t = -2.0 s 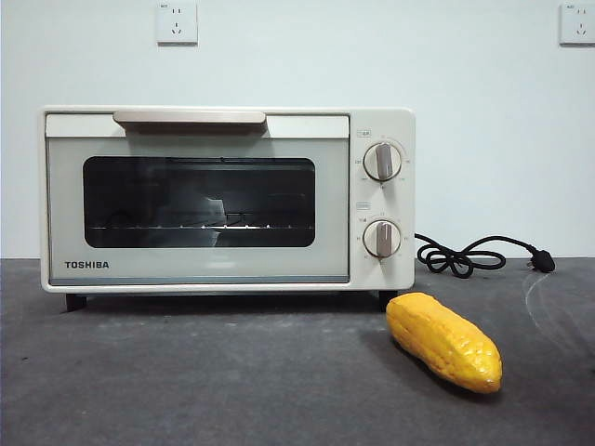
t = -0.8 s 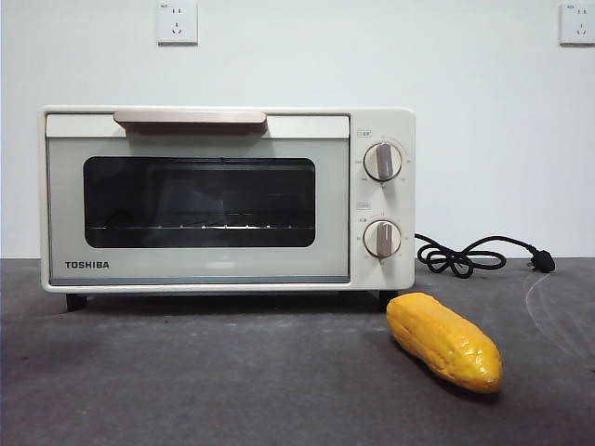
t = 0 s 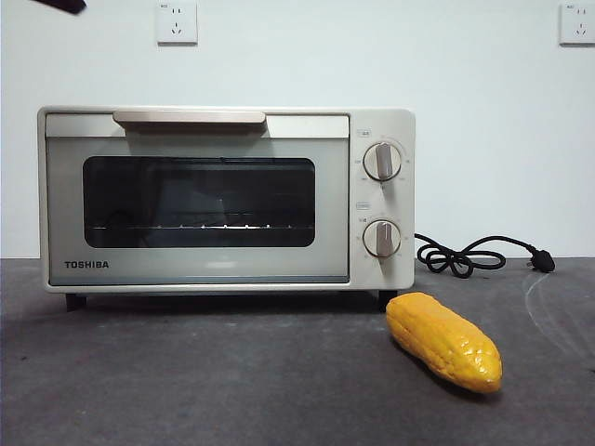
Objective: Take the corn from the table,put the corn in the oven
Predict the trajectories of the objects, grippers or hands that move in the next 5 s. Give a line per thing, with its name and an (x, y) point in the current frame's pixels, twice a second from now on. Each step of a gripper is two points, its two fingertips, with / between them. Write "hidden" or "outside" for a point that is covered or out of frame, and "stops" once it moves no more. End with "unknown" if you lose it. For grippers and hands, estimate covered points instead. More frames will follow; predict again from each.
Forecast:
yellow corn cob: (444, 342) (444, 342) (444, 342) (438, 330) (404, 265) (300, 66) hidden hidden hidden hidden hidden
oven door with glass window: (198, 198) (198, 198) (198, 198) (198, 198) (198, 198) (198, 198) (198, 198) (197, 198) (194, 213) (188, 252) (186, 289)
left gripper: (77, 12)/(84, 7) (91, 46)/(99, 39) (88, 49)/(96, 42) (94, 45)/(102, 38) (115, 44)/(122, 38) (155, 85)/(162, 79) (166, 81)/(172, 75) (172, 111)/(179, 107) (156, 119)/(165, 115) (121, 134)/(130, 130) outside
right gripper: outside (469, 70)/(536, 131) (381, 248)/(478, 276) (381, 316)/(465, 317) (375, 262)/(425, 251) (272, 54)/(337, 48) outside outside outside outside outside

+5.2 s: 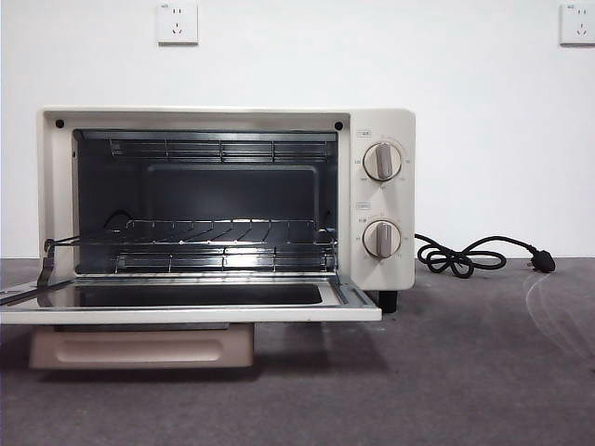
yellow corn cob: hidden (179, 150) (213, 190) (236, 213) stops
left gripper: outside outside outside outside outside (36, 14)/(46, 7) (24, 17)/(33, 10) outside outside outside outside
right gripper: outside (169, 164)/(190, 143) (201, 203)/(217, 182) (219, 225)/(232, 203) (204, 203)/(224, 178) (292, 69)/(304, 57) (393, 2)/(403, 3) (427, 13)/(437, 17) (445, 30)/(455, 37) (445, 36)/(455, 44) (445, 37)/(455, 44)

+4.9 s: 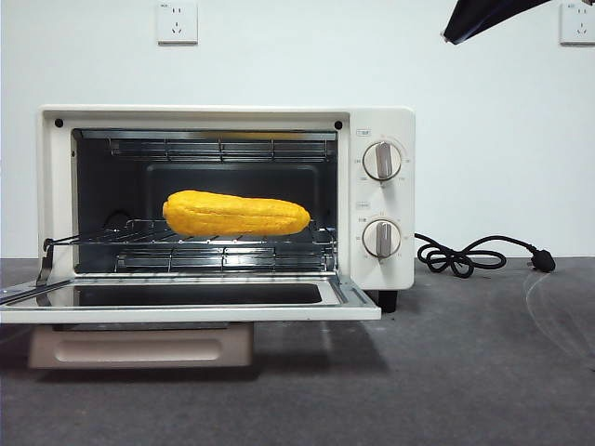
yellow corn cob: (236, 215) (236, 214) (239, 197) (247, 205) stops
oven door with glass window: (186, 302) (186, 300) (189, 233) (198, 198) stops
right gripper: (444, 36)/(455, 44) (447, 38)/(458, 46) (455, 43)/(466, 50) (454, 42)/(464, 49) (436, 23)/(446, 29) (418, 6)/(427, 11) (418, 9)/(427, 15) (444, 34)/(454, 42) (471, 53)/(482, 60) stops

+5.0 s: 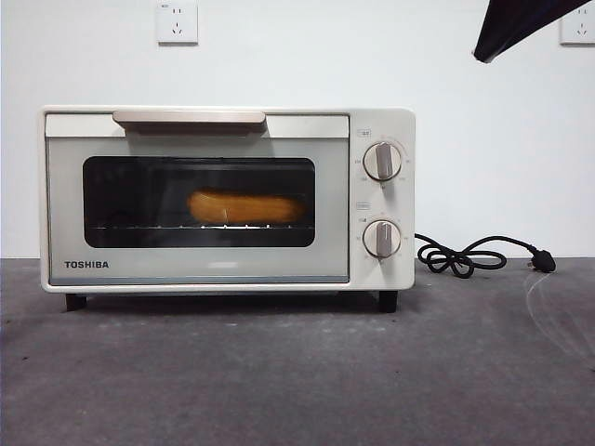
right gripper: (474, 55)/(485, 62) (474, 55)/(485, 62) (475, 55)/(486, 62) (475, 55)/(486, 62) (487, 57)/(497, 65) (504, 61)/(515, 68) outside outside outside outside outside

